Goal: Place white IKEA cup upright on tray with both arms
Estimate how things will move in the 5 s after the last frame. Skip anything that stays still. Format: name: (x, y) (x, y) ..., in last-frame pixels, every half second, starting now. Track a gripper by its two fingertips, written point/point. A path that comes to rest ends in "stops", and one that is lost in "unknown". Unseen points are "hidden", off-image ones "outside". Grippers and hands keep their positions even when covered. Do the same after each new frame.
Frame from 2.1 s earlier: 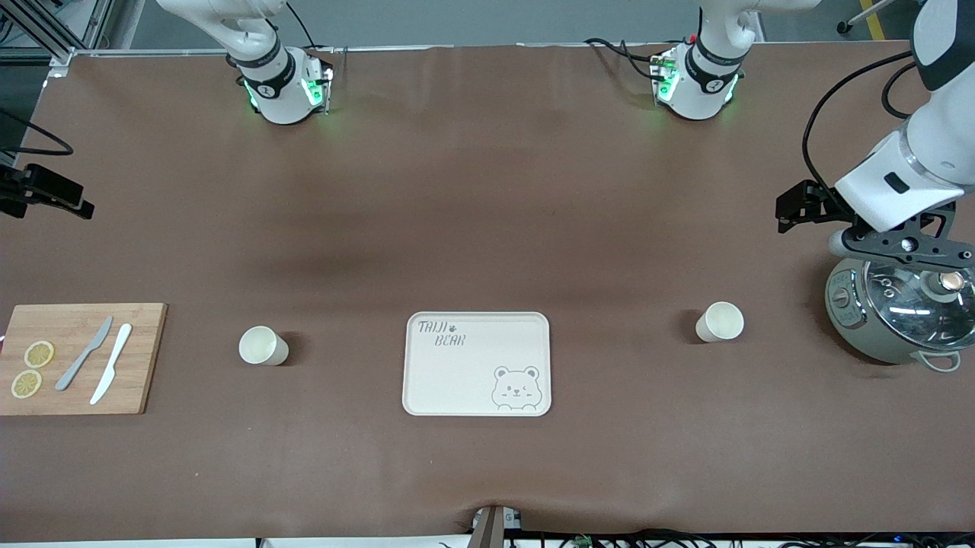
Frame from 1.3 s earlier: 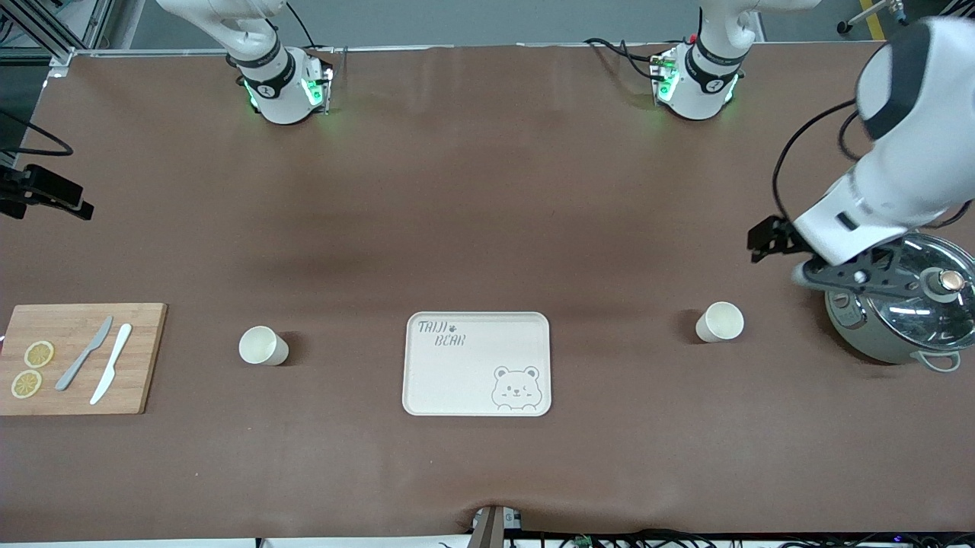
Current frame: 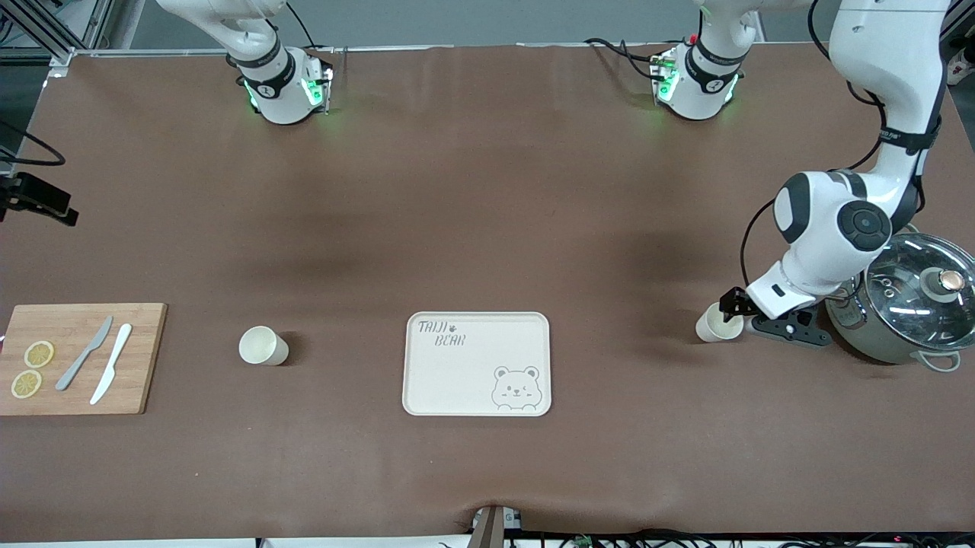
white cup: (719, 321) (719, 321) (710, 324) (700, 328) (670, 329) (603, 326) (551, 328) (528, 333) stops
robot's left gripper: (727, 319)/(772, 330) (719, 325)/(763, 336) (717, 331)/(749, 338) (730, 335)/(732, 336) (682, 338)/(685, 338) (610, 326)/(613, 326) (556, 328)/(558, 328) (538, 335)/(540, 334) (539, 337)/(541, 337) (535, 339)/(545, 337) (534, 339)/(574, 329)
robot's right gripper: (5, 216)/(72, 220) (2, 220)/(76, 223) outside/(52, 218) outside/(60, 221) (11, 220)/(75, 222) (17, 220)/(78, 223) (76, 265)/(129, 268) (128, 285)/(176, 286) (175, 303)/(219, 304) (193, 318)/(235, 319) (200, 326)/(240, 328)

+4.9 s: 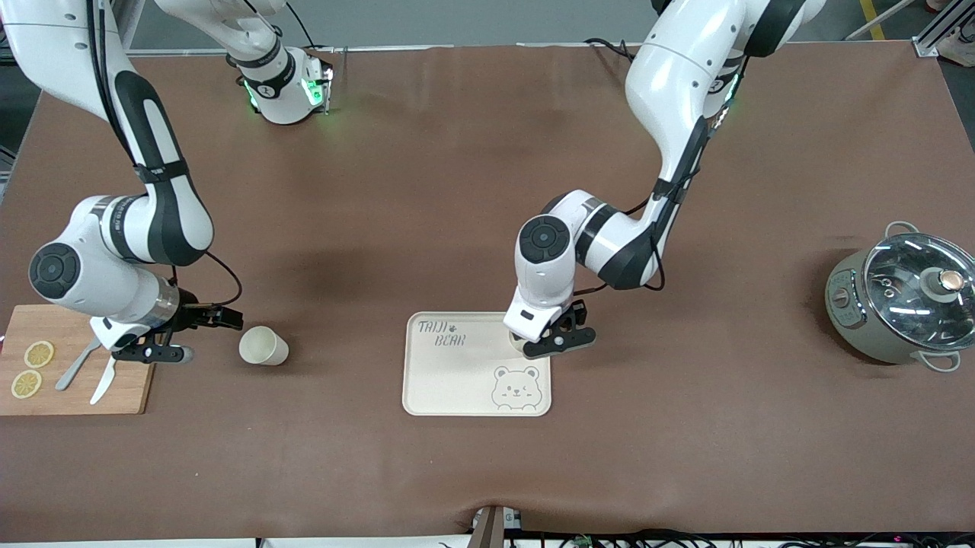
white cup: (264, 346) (264, 346) (264, 346) (263, 345) (262, 345) (261, 344) (266, 345) (282, 348) (334, 354) (405, 359) (422, 362)
robot's left gripper: (531, 339)/(564, 331) (593, 347)/(641, 340) (692, 374)/(740, 372) (741, 374)/(793, 373) (781, 302)/(840, 303) (820, 214)/(887, 217) (814, 205)/(880, 212) (821, 207)/(887, 213) (816, 212)/(881, 219) (812, 217)/(878, 226) (808, 216)/(874, 227)
robot's right gripper: (197, 324)/(238, 325) (206, 333)/(246, 334) (215, 339)/(254, 341) (222, 341)/(260, 343) (230, 343)/(257, 344) (244, 344)/(248, 344) (245, 346)/(247, 346) (262, 347)/(263, 348) (325, 349)/(327, 349) (397, 356)/(399, 357) (419, 359)/(421, 359)

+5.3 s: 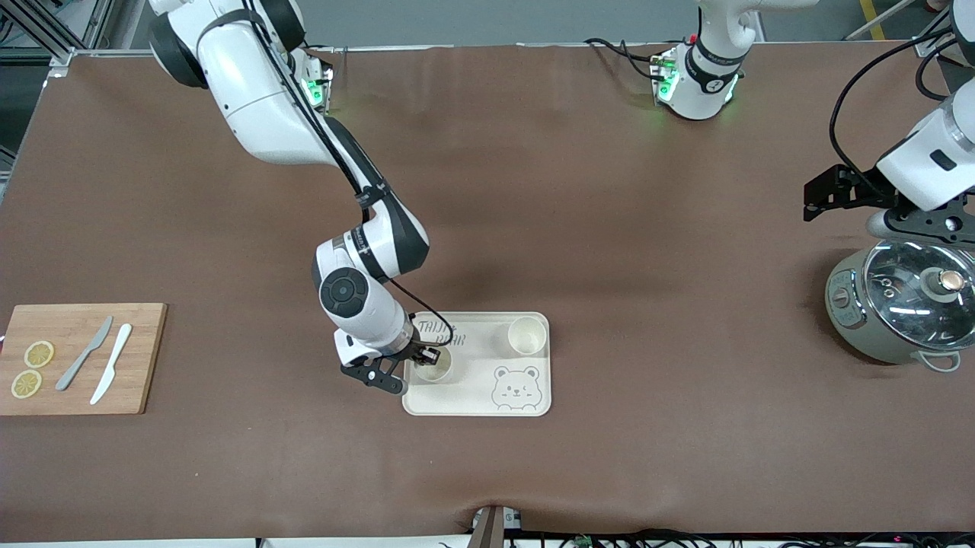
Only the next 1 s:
robot's right gripper: (420, 360)/(422, 360) (409, 361)/(429, 368) (275, 317)/(324, 331)

